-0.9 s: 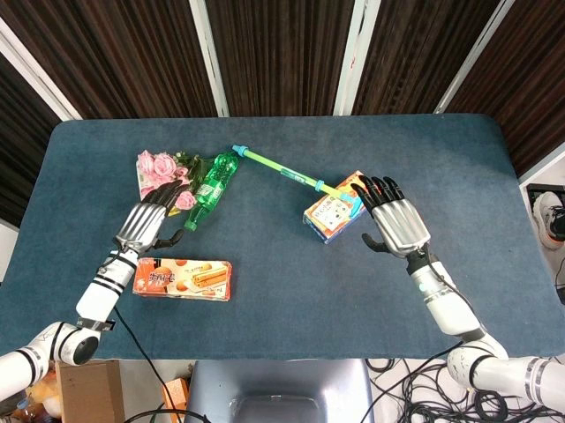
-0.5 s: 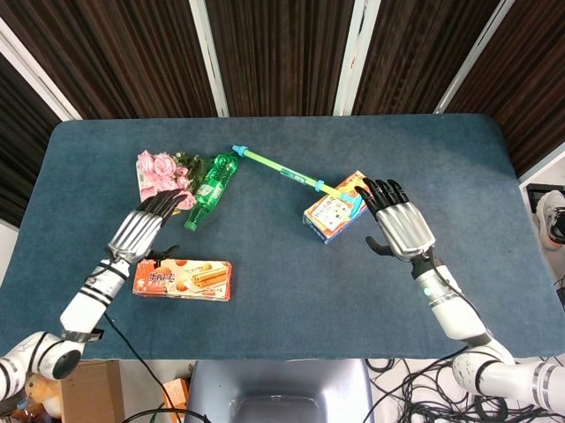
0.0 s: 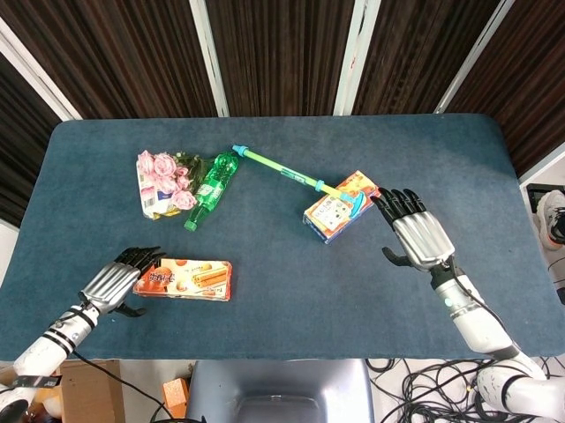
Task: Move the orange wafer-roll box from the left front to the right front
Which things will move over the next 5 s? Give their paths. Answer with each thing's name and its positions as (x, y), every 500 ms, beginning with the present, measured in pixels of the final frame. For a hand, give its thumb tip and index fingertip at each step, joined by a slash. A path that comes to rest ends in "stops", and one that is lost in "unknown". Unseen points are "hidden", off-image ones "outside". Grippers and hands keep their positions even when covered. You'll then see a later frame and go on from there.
orange wafer-roll box: (182, 279) (182, 279) (185, 280) (198, 266) (219, 258) (230, 254) (229, 255) (233, 252) (262, 246) (331, 264) (346, 286)
left robot hand: (145, 311)/(165, 254) (141, 307)/(164, 254) (150, 304)/(168, 260) (164, 290)/(181, 248) (181, 282)/(200, 238) (190, 279)/(209, 233) (190, 281)/(208, 234) (183, 278)/(199, 226) (155, 267)/(164, 204) (103, 275)/(107, 215) (106, 283)/(111, 226)
right robot hand: (384, 249)/(372, 197) (387, 246)/(376, 193) (387, 248)/(377, 197) (366, 258)/(353, 206) (303, 281)/(289, 219) (267, 288)/(252, 222) (261, 281)/(246, 225) (268, 273)/(253, 224) (298, 270)/(285, 220) (366, 288)/(356, 242) (378, 307)/(369, 265)

